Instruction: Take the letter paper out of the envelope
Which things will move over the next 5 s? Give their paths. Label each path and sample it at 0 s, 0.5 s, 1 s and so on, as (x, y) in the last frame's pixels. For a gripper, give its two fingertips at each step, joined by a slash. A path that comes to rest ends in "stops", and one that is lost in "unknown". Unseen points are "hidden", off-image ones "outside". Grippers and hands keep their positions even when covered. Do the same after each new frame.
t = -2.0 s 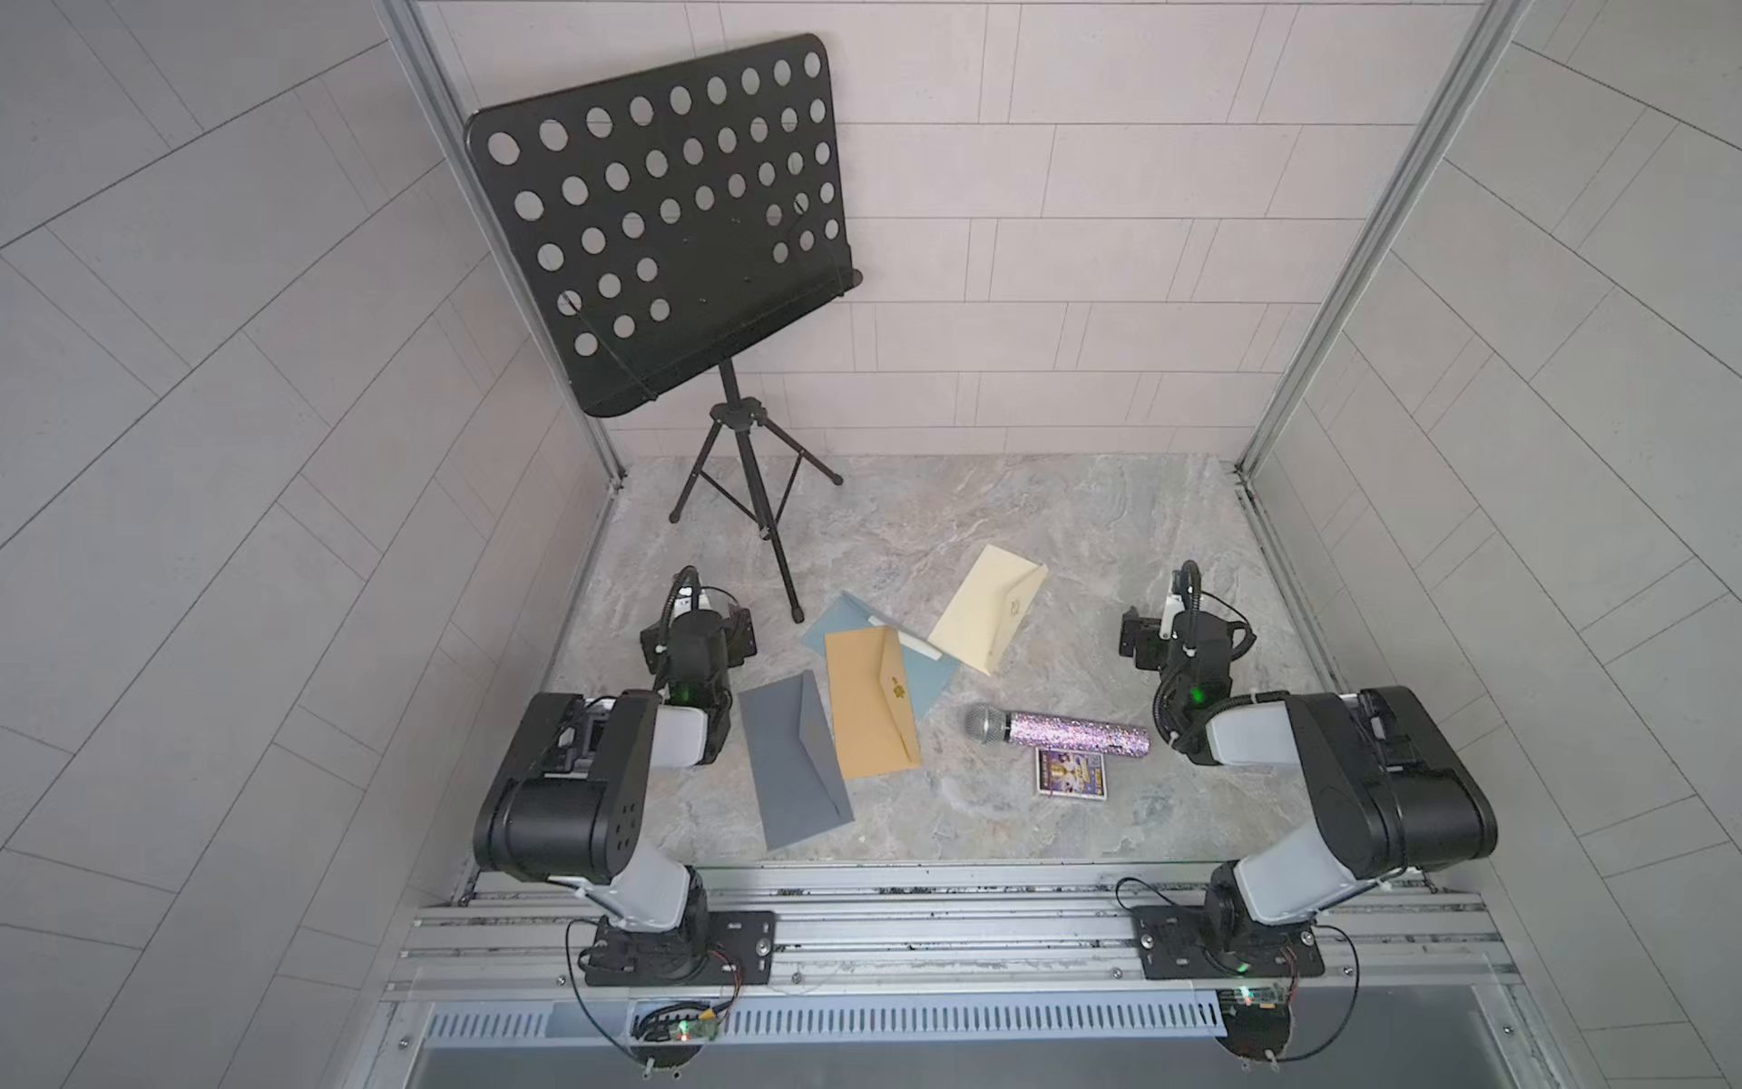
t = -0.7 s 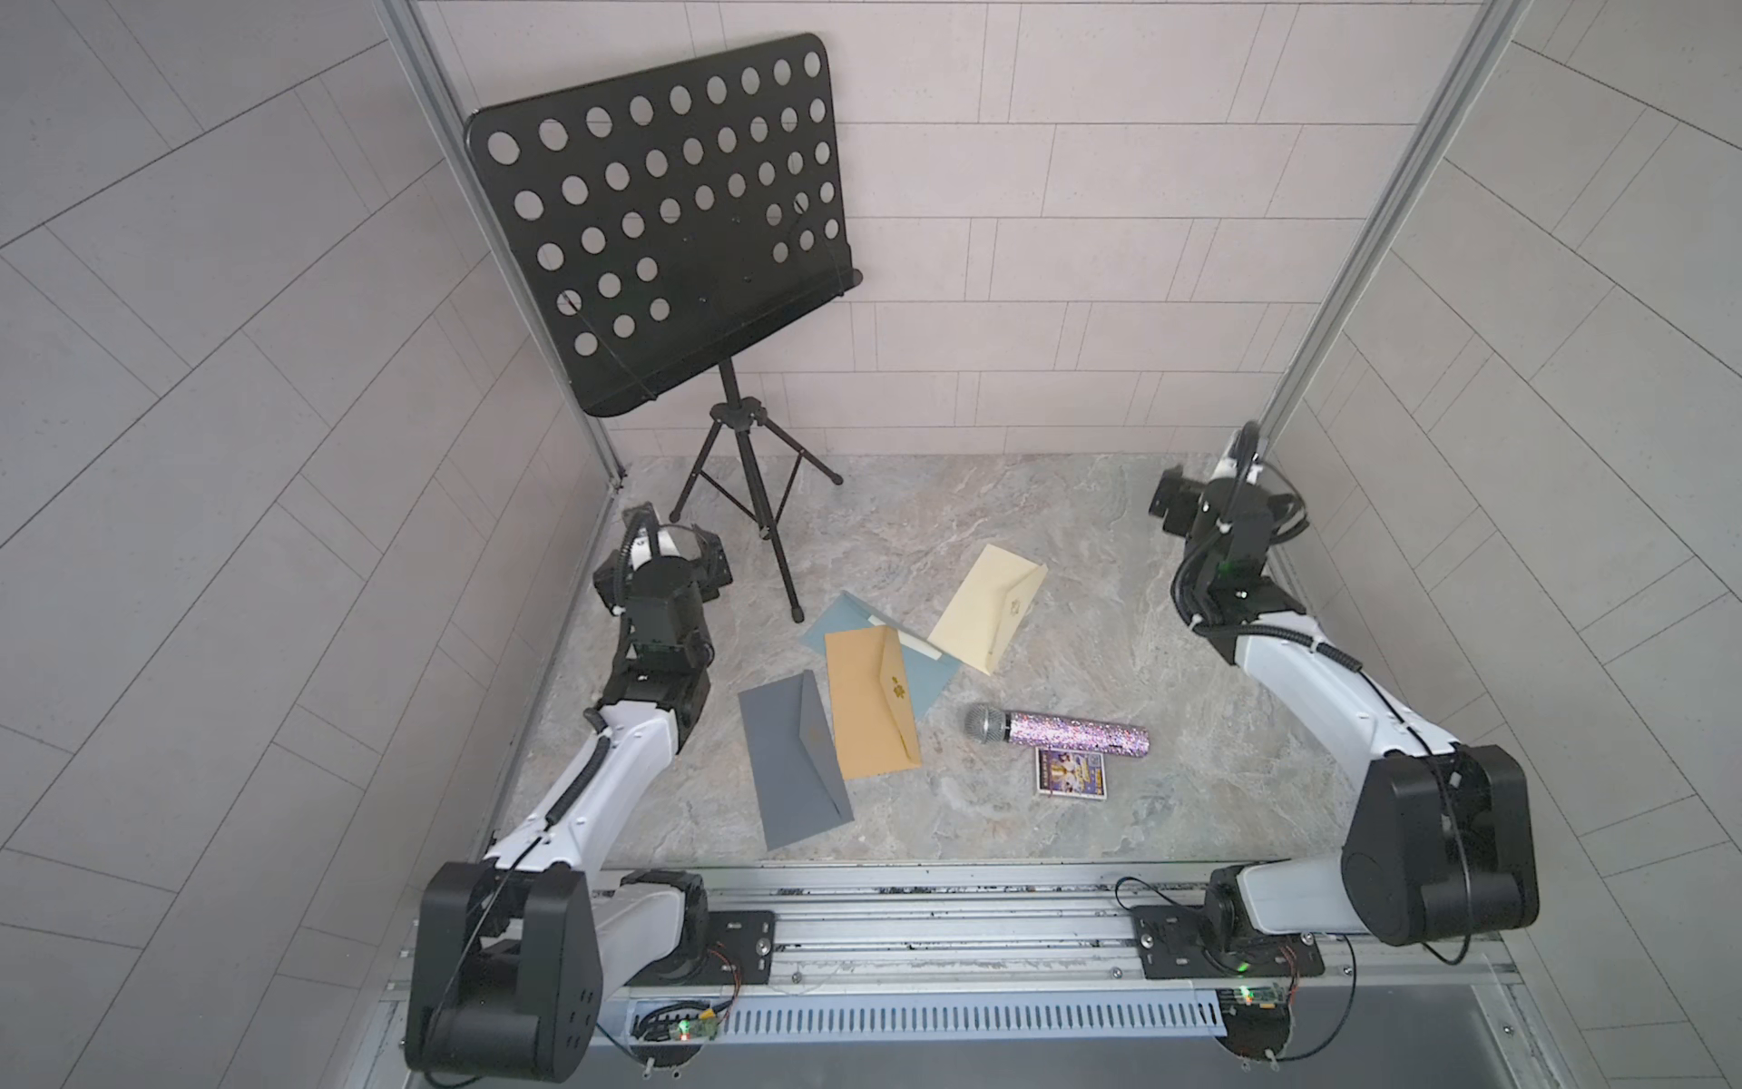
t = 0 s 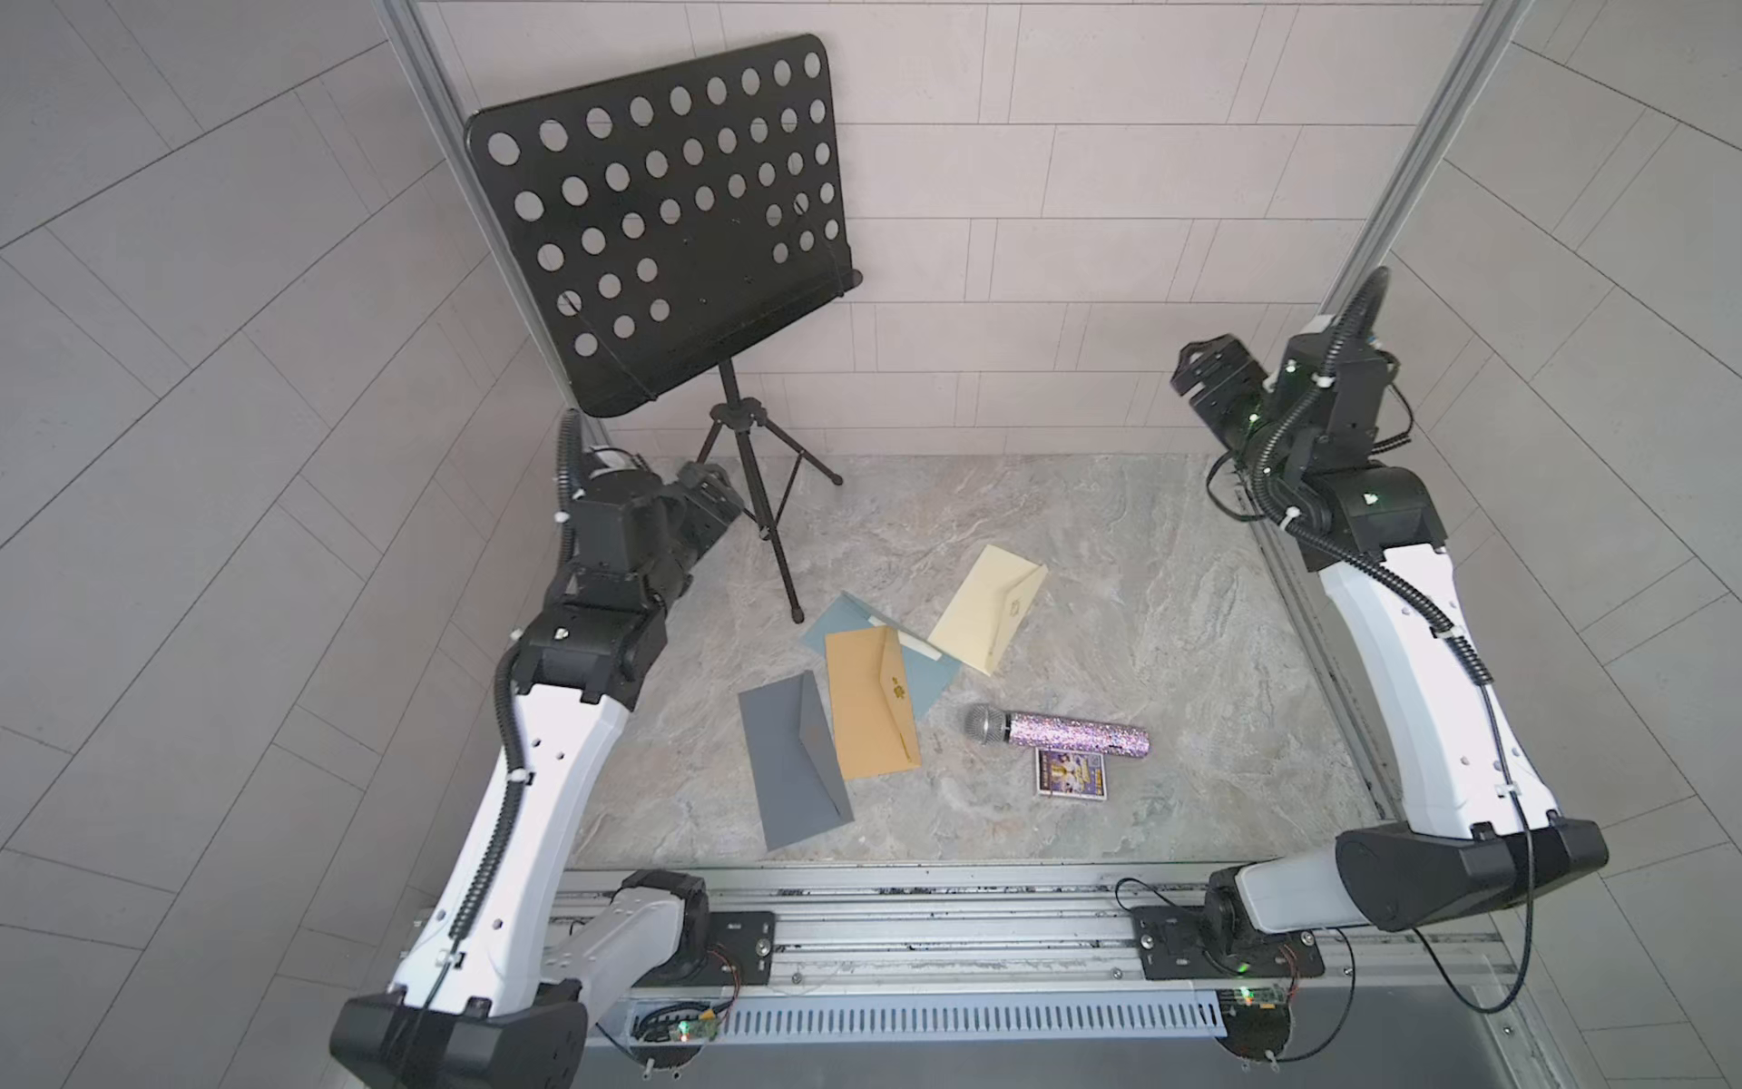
cream envelope: (988, 607) (988, 607) (988, 607) (988, 607) (988, 607) (987, 608) (985, 610) (999, 560) (996, 512) (978, 525) (953, 543)
red-bordered letter paper: hidden hidden hidden hidden hidden hidden (991, 615) (1004, 565) (1002, 517) (983, 531) (960, 549)
left gripper: (691, 474)/(735, 493) (849, 700)/(876, 678) (864, 688)/(889, 669) (878, 676)/(902, 660) (893, 664)/(915, 651) (895, 663)/(916, 649) (898, 662)/(917, 648) (909, 628)/(929, 612) (925, 572)/(942, 555) (932, 547)/(944, 535) (955, 529)/(966, 516)
right gripper: (1179, 376)/(1214, 343) (1045, 547)/(1062, 512) (1029, 566)/(1051, 544) (1013, 585)/(1040, 577) (996, 604)/(1029, 610) (1003, 607)/(1023, 611) (1010, 610)/(1018, 613) (1017, 553)/(1023, 556) (1023, 506)/(1026, 512) (1008, 520)/(1010, 525) (985, 536)/(988, 541)

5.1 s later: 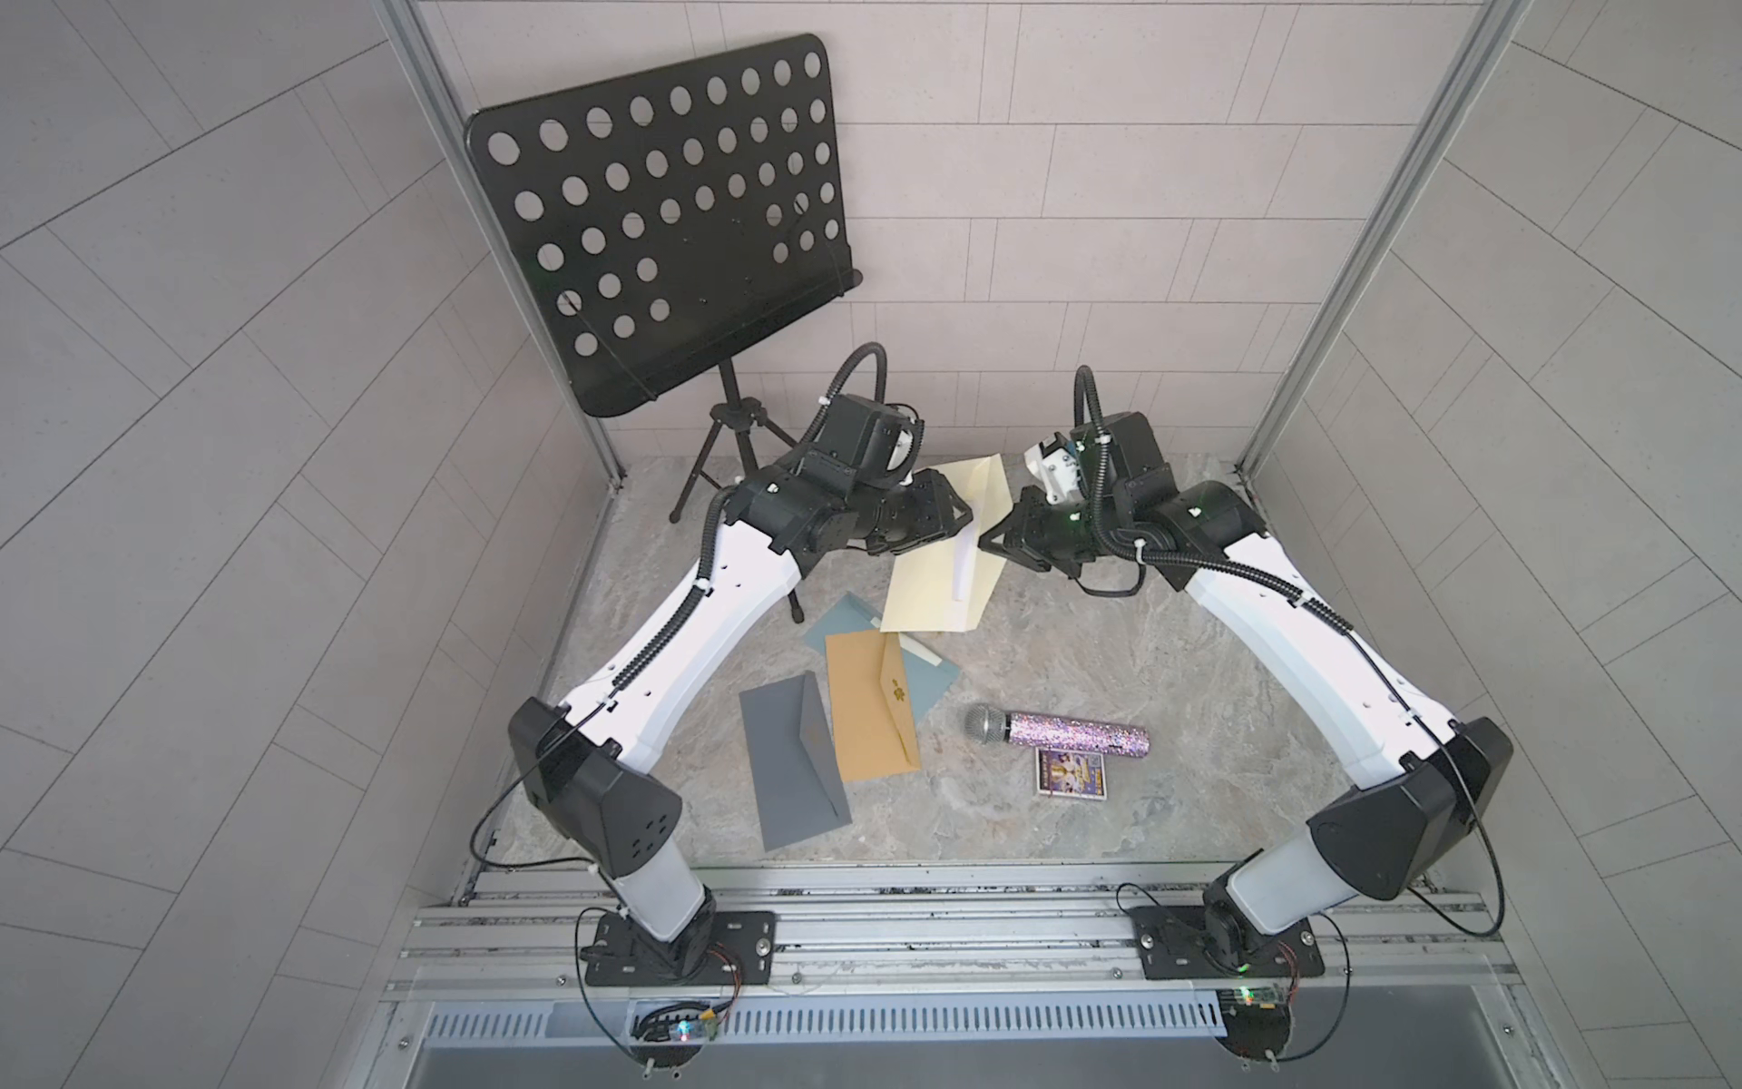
cream envelope: (947, 547) (950, 544) (958, 557) (961, 567) (964, 569) (966, 569) (980, 572) (979, 573) (978, 570) (981, 565) (977, 556)
left gripper: (961, 525)/(972, 512) (974, 534)/(983, 517) (975, 538)/(983, 520) (980, 546)/(989, 524) (983, 550)/(991, 529) (986, 550)/(993, 535) (988, 550)/(993, 539) (990, 550)/(993, 543) (991, 547)/(993, 541) (985, 531)/(988, 525) (955, 528)/(958, 523)

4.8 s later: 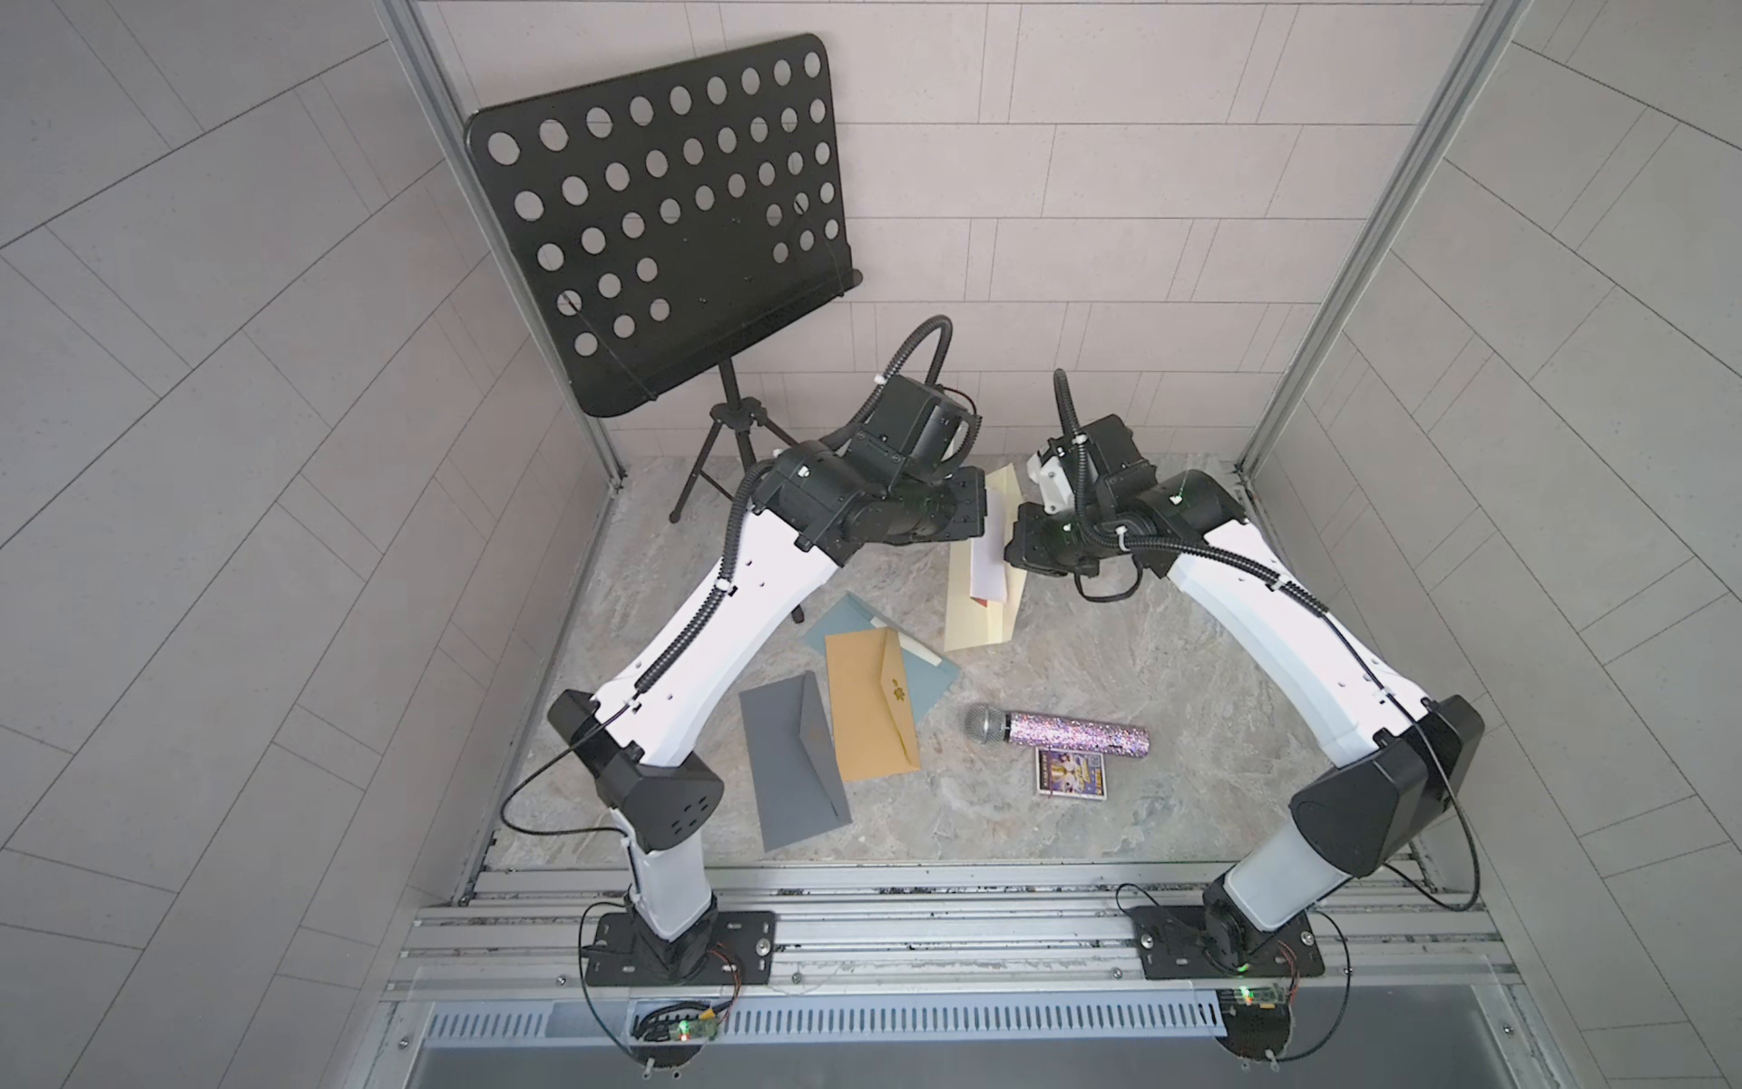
cream envelope: (985, 561) (965, 548) (925, 540) (887, 531) stops
red-bordered letter paper: (985, 553) (928, 581) (888, 596) (878, 594) (898, 570) (943, 496) (962, 485) (969, 487) (975, 489) (1008, 484) (1042, 539)
left gripper: (980, 517)/(983, 512) (919, 545)/(921, 540) (875, 562)/(878, 557) (863, 561)/(866, 556) (877, 537)/(880, 531) (907, 472)/(909, 467) (924, 463)/(924, 458) (927, 467)/(927, 461) (936, 470)/(936, 464) (932, 495)/(950, 447) (932, 534)/(953, 456)
right gripper: (1004, 550)/(1007, 555) (978, 539)/(981, 544) (937, 519)/(944, 527) (920, 509)/(950, 538) (973, 483)/(1005, 517) (1007, 488)/(1021, 539) (1005, 480)/(1011, 526) (997, 477)/(1002, 525) (984, 480)/(996, 525) (993, 488)/(1000, 505) (1038, 573)/(1041, 579)

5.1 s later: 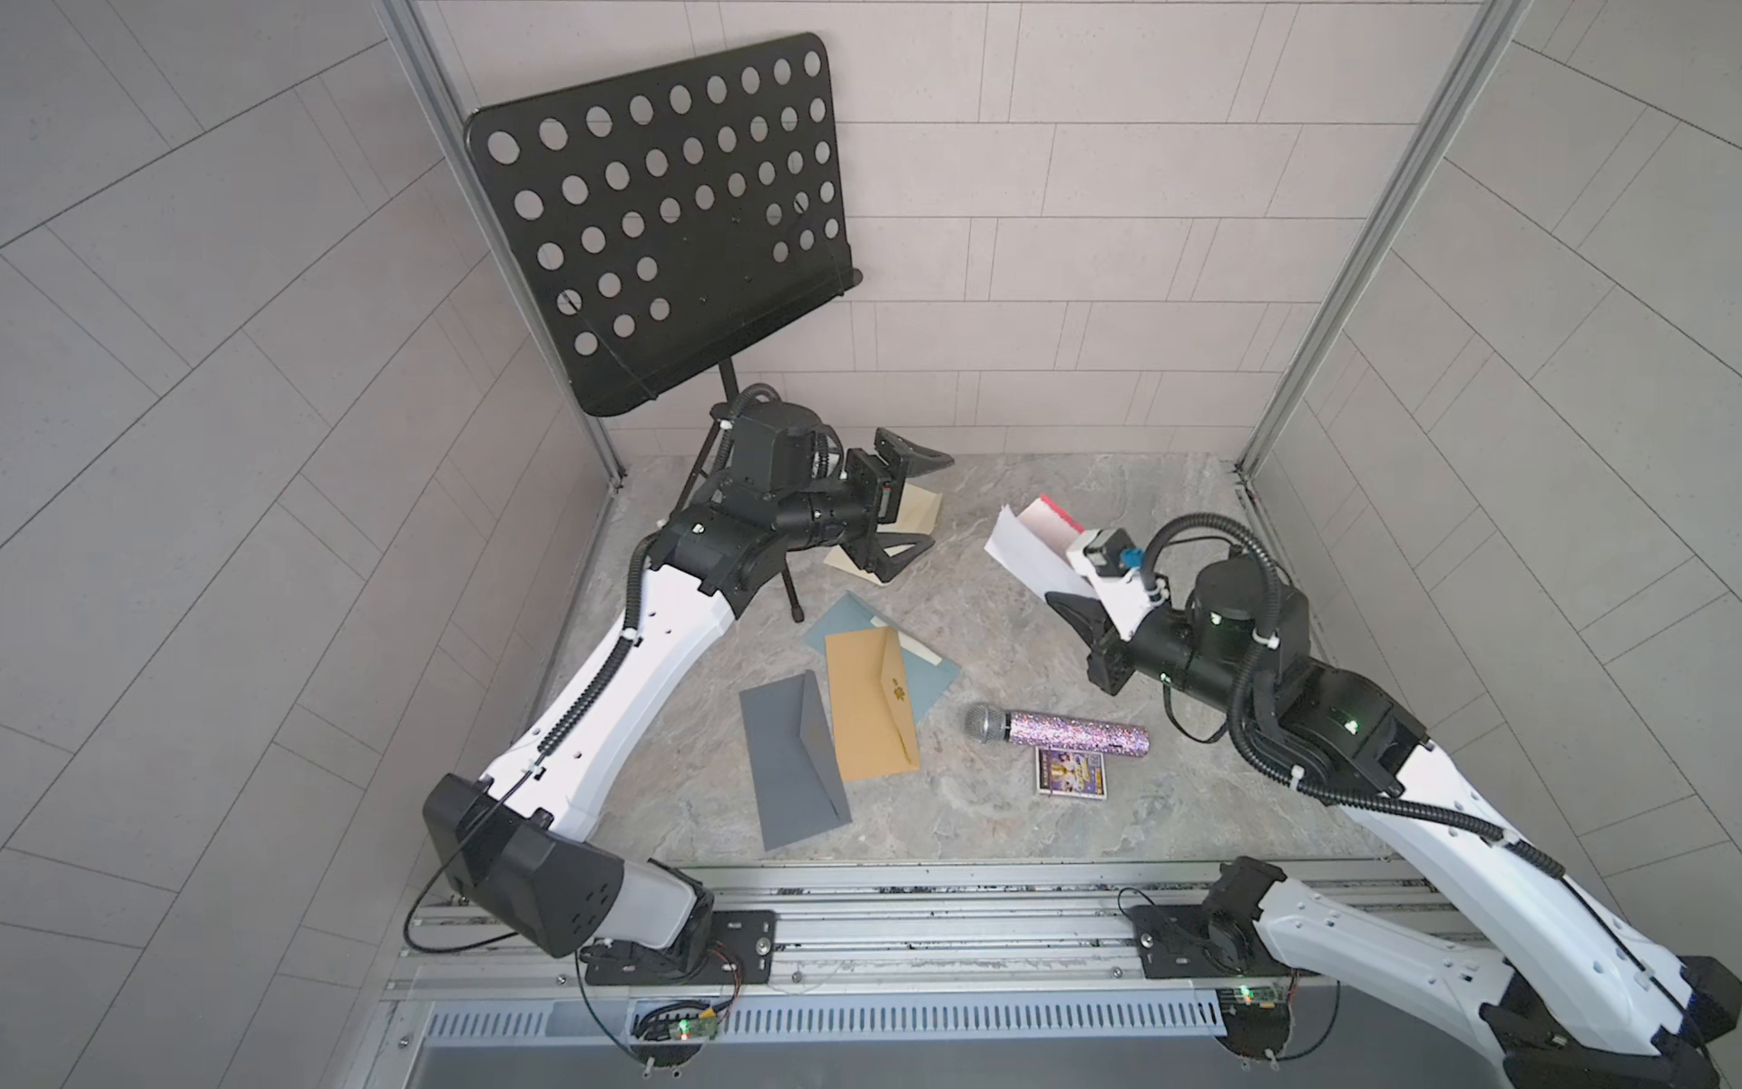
red-bordered letter paper: (1048, 553) (1021, 547) (1010, 550) (991, 561) (969, 523) (950, 485) (972, 506) (983, 517) (1036, 540) (1130, 607) (1162, 691)
left gripper: (934, 542)/(953, 460) (955, 583)/(980, 517) (956, 584)/(971, 548) (961, 554)/(963, 549) (942, 504)/(942, 498) (920, 466)/(920, 460) (945, 485)/(945, 479) (955, 490)/(955, 485) (935, 533)/(953, 510) (906, 603)/(920, 587) (906, 623)/(920, 607)
right gripper: (1048, 594)/(1051, 599) (1029, 585)/(1034, 591) (1022, 584)/(1027, 590) (1011, 588)/(1012, 601) (1021, 566)/(988, 613) (1051, 506)/(1045, 517) (993, 476)/(991, 487) (991, 501)/(991, 506) (1050, 526)/(1050, 532) (1137, 597)/(1137, 602) (1185, 667)/(1189, 673)

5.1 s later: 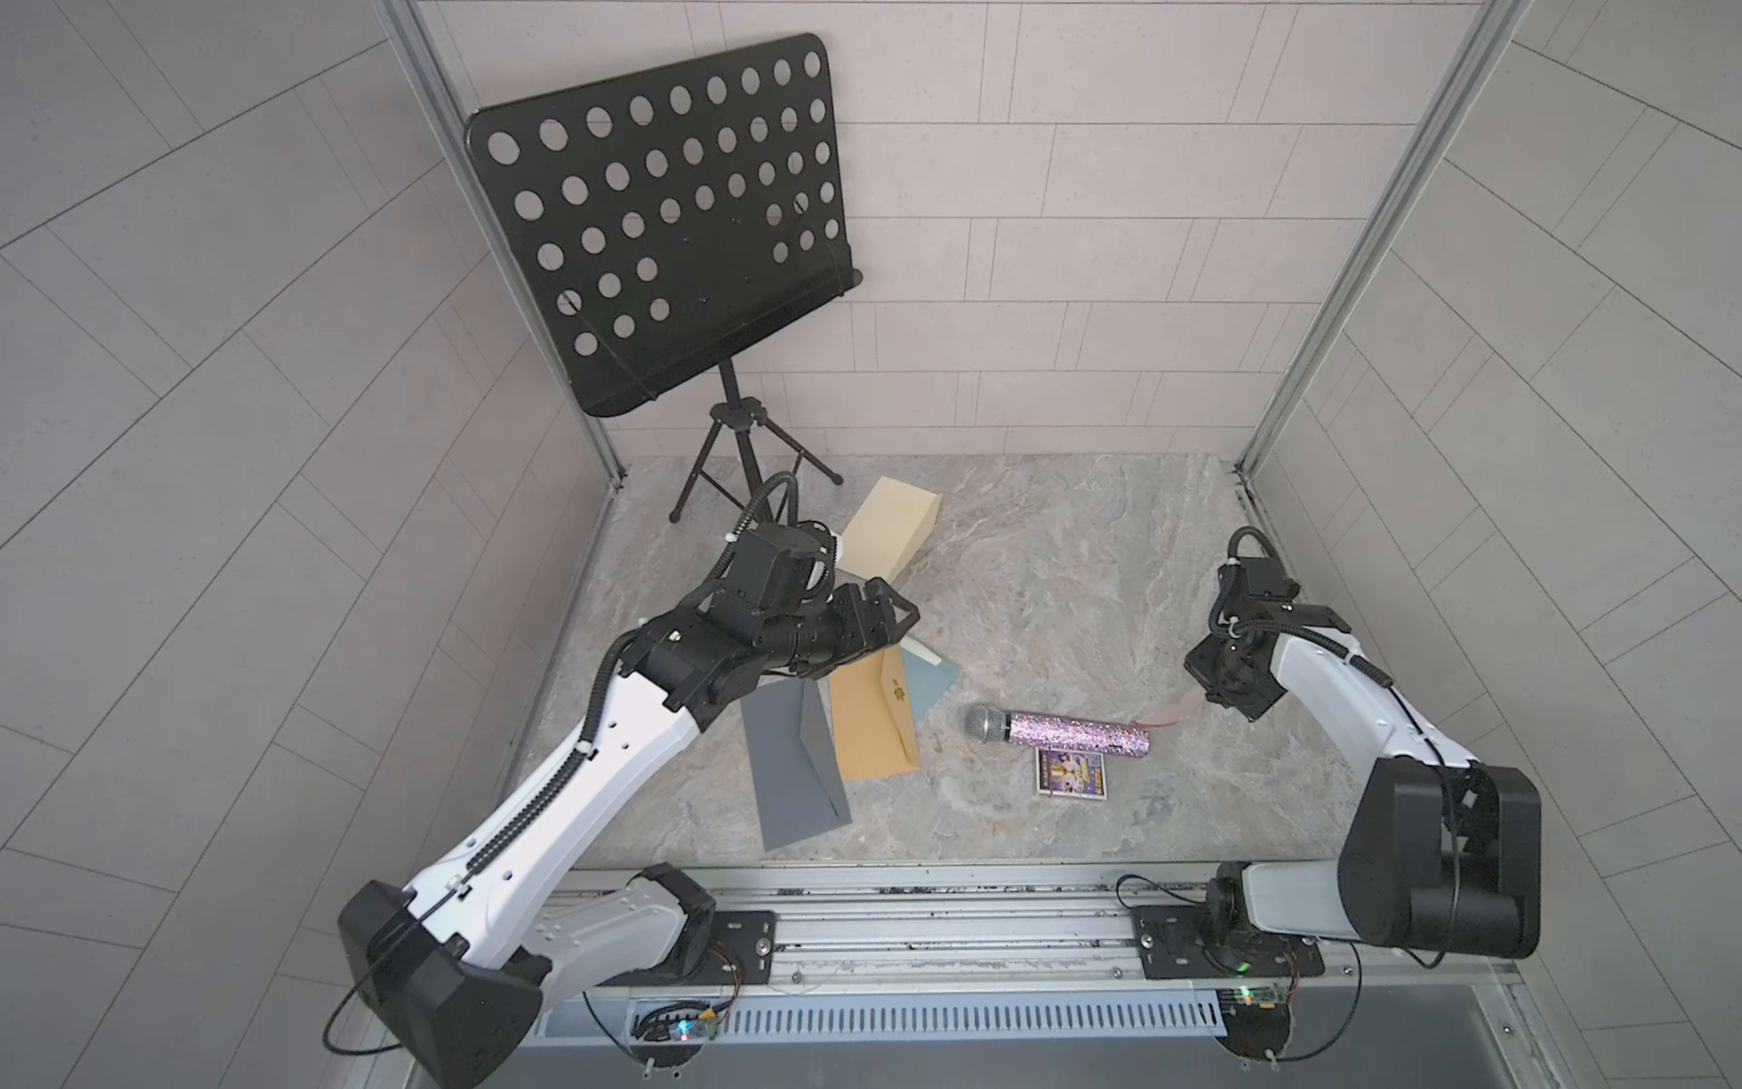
light blue envelope: (882, 653) (882, 653) (882, 653) (882, 653) (882, 653) (882, 653) (882, 653) (882, 653) (887, 649) (909, 620) (943, 564)
left gripper: (906, 629)/(920, 613) (906, 629)/(920, 613) (908, 627)/(922, 613) (908, 626)/(921, 611) (890, 631)/(905, 615) (856, 647)/(873, 630) (829, 701)/(851, 682) (822, 719)/(846, 702) (824, 717)/(849, 700) (832, 700)/(855, 683) (843, 665)/(865, 646)
right gripper: (1198, 686)/(1203, 692) (1189, 694)/(1195, 700) (1181, 680)/(1186, 685) (1177, 664)/(1200, 690) (1134, 628)/(1168, 661) (1043, 579)/(1070, 592) (947, 633)/(974, 658) (904, 648)/(929, 676) (904, 646)/(919, 663) (931, 624)/(937, 629) (965, 577)/(971, 582)

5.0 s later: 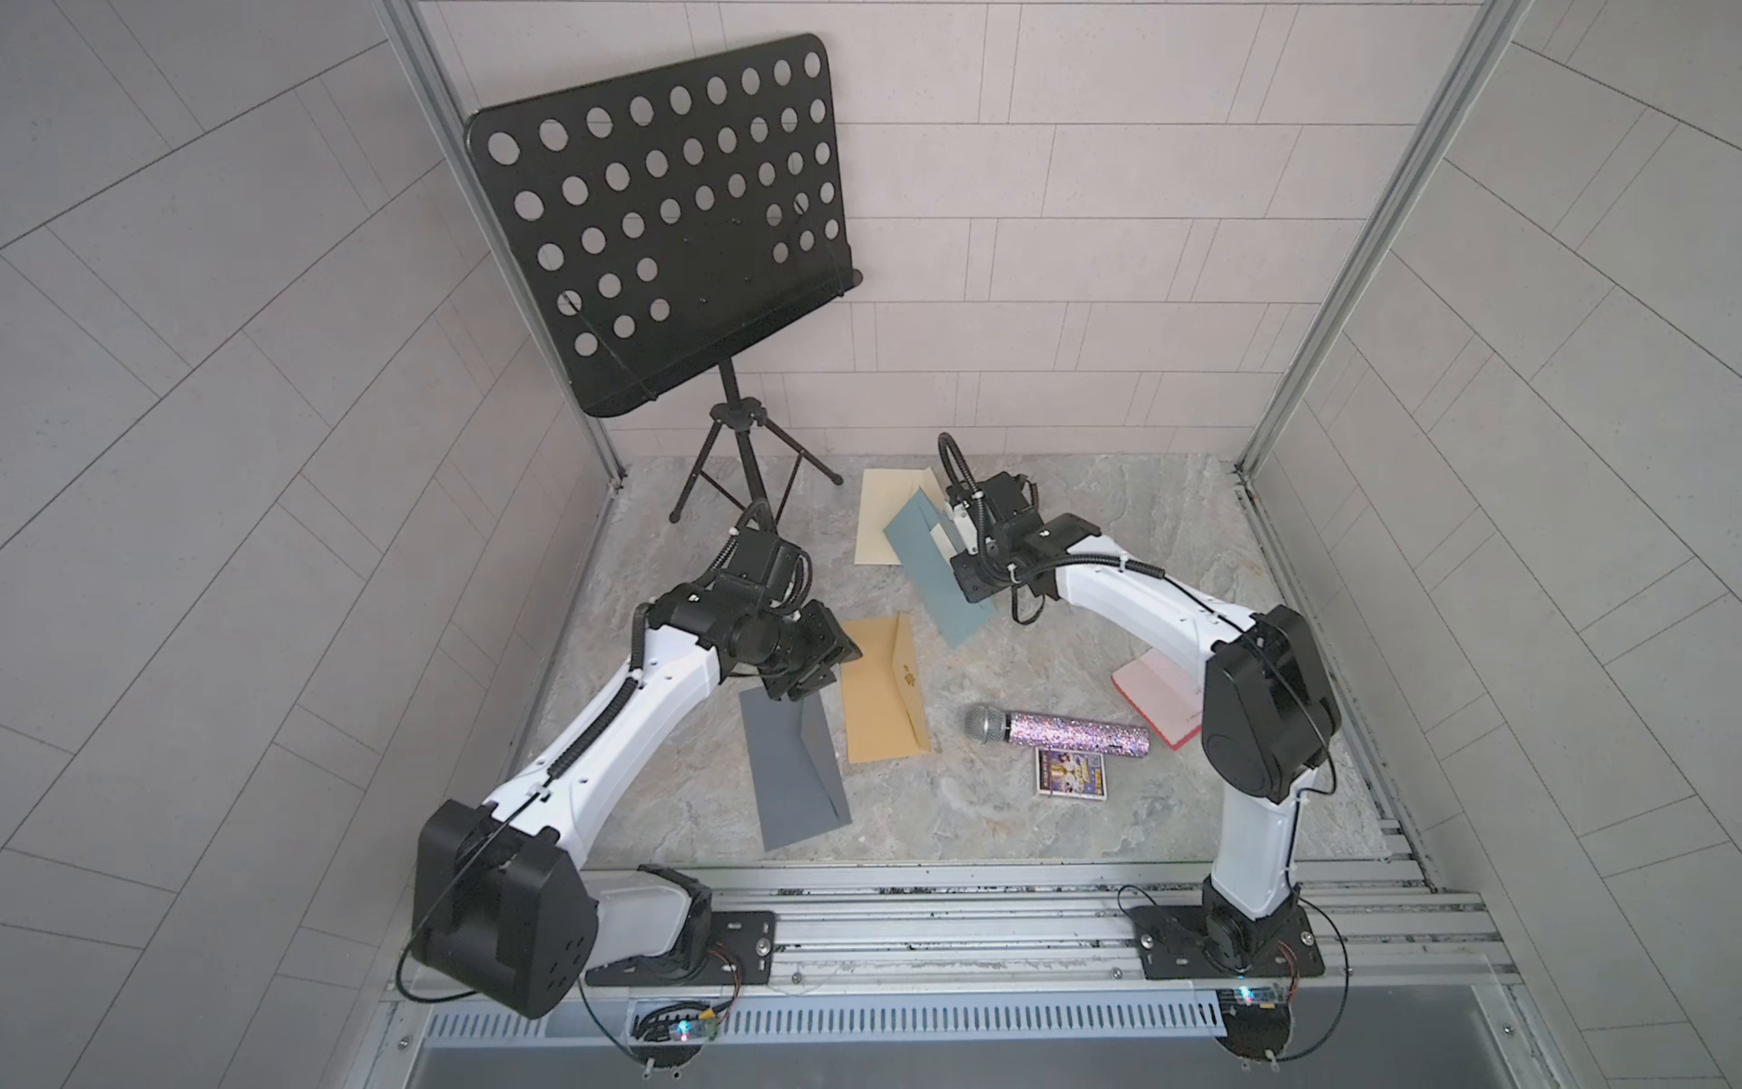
light blue envelope: (942, 566) (949, 529) (947, 498) (939, 515) (931, 534) (947, 525) (954, 521) (953, 523) (950, 526) (946, 536) (945, 544)
left gripper: (841, 670)/(863, 651) (872, 599)/(896, 578) (915, 531)/(939, 506) (947, 512)/(966, 496) (942, 523)/(958, 509) (942, 531)/(955, 520) (940, 538)/(952, 528) (940, 535)/(949, 528) (940, 535)/(945, 529) stops
right gripper: (964, 580)/(969, 585) (978, 541)/(981, 546) (974, 512)/(977, 517) (969, 534)/(972, 539) (964, 550)/(966, 555) (964, 550)/(966, 555) (962, 546)/(965, 551) (961, 543)/(964, 549) (963, 543)/(966, 548) stops

